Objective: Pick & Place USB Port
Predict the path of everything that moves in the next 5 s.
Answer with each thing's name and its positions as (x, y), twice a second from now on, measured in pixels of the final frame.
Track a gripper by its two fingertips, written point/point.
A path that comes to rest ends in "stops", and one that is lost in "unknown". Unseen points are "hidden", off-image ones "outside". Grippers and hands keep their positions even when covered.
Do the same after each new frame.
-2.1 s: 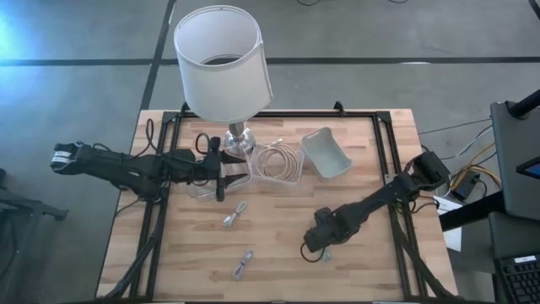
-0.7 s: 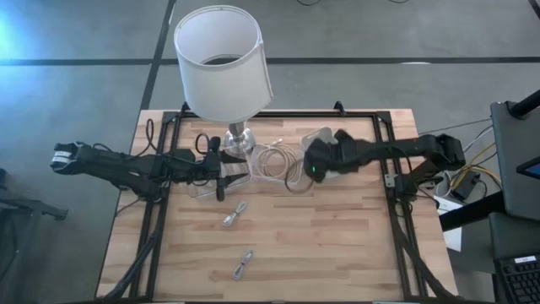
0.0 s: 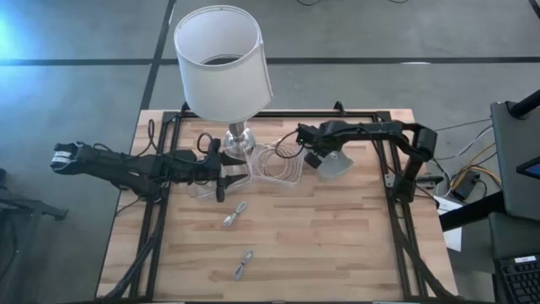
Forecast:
bundled white USB cable: (235, 214) (235, 214) (235, 214) (235, 214) (235, 214) hidden hidden hidden hidden (257, 207) (263, 203)
robot's left gripper: (245, 162)/(247, 173) (245, 162)/(247, 173) (247, 192)/(247, 202) (231, 206)/(233, 214) (230, 205)/(233, 216) (232, 206)/(235, 217) (225, 218)/(233, 225) (225, 216)/(233, 223) (235, 217)/(236, 219) (249, 205)/(250, 208) (252, 202)/(253, 204)
robot's right gripper: (323, 148)/(324, 146) (323, 145)/(326, 141) (313, 153)/(317, 148) (293, 178)/(294, 171) (279, 195)/(279, 185) (279, 196)/(279, 185) (281, 196)/(281, 185) (281, 195)/(280, 185) (275, 199)/(272, 189) (268, 213)/(265, 203) (269, 206)/(267, 196)

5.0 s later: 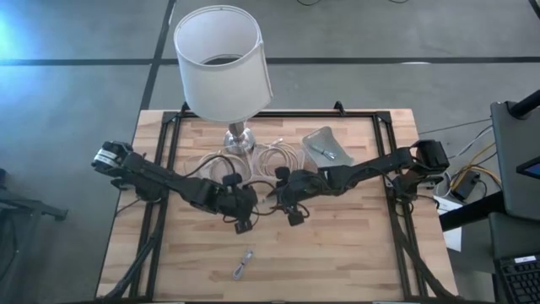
bundled white USB cable: (263, 203) (266, 203) (268, 203) (280, 192) hidden hidden hidden hidden hidden hidden hidden
robot's left gripper: (252, 202)/(253, 204) (258, 203)/(258, 206) (257, 202)/(258, 205) (252, 200)/(255, 205) (251, 200)/(254, 206) (252, 198)/(255, 204) (252, 196)/(255, 202) (252, 196)/(255, 202) (252, 198)/(255, 203) (252, 216)/(254, 222) (247, 239)/(248, 246)
robot's right gripper: (269, 206)/(267, 196) (269, 204)/(267, 196) (268, 201)/(268, 200) (273, 200)/(272, 199) (302, 163)/(303, 162) (324, 154)/(325, 153) (318, 159)/(319, 158) (316, 160)/(317, 158) (316, 159)/(320, 154) (305, 160)/(309, 152) (302, 168)/(304, 160)

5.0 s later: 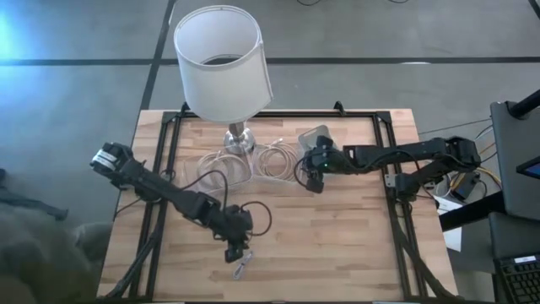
bundled gray USB cable: (242, 265) (242, 265) (242, 266) (243, 269) (242, 269) (245, 260) (251, 240) (265, 217) (280, 196) (284, 190) (287, 186)
robot's left gripper: (247, 239)/(248, 246) (243, 237)/(246, 249) (246, 240)/(248, 252) (247, 248)/(248, 259) (249, 253)/(251, 263) (249, 255)/(249, 262) (255, 240)/(255, 241) (267, 203)/(267, 203) (282, 192)/(282, 193) (285, 185)/(285, 186) (285, 184)/(285, 185)
robot's right gripper: (302, 168)/(304, 160) (303, 169)/(305, 161) (304, 170)/(306, 162) (305, 169)/(306, 163) (305, 169)/(306, 163) (302, 168)/(303, 162) (297, 172)/(297, 165) (297, 182)/(296, 173) (290, 190)/(289, 181) (287, 191)/(286, 182) (286, 188)/(285, 182)

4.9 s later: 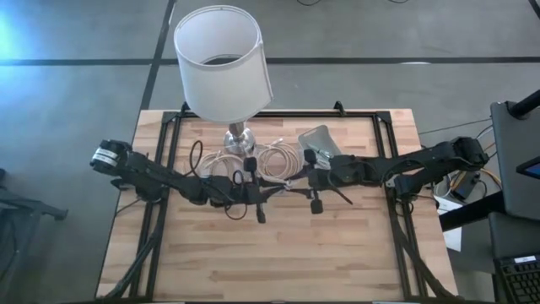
bundled gray USB cable: (286, 187) (290, 181) (297, 173) (310, 165) (321, 159) (319, 160) hidden (318, 160) stops
robot's left gripper: (285, 184)/(285, 185) (285, 184)/(285, 184) (283, 180)/(284, 185) (282, 180)/(284, 187) (282, 180)/(284, 186) (282, 180)/(284, 186) (279, 177)/(281, 183) (239, 167)/(241, 173) (221, 171)/(223, 176) (214, 168)/(215, 174) (210, 168)/(212, 173)
robot's right gripper: (286, 189)/(285, 181) (285, 185)/(285, 185) (298, 160)/(298, 159) (320, 151)/(320, 151) (326, 148)/(326, 148) (322, 148)/(325, 144) (317, 152)/(321, 146) (311, 157)/(313, 151) (313, 159)/(315, 153) (328, 161)/(329, 155) (336, 155)/(337, 150)

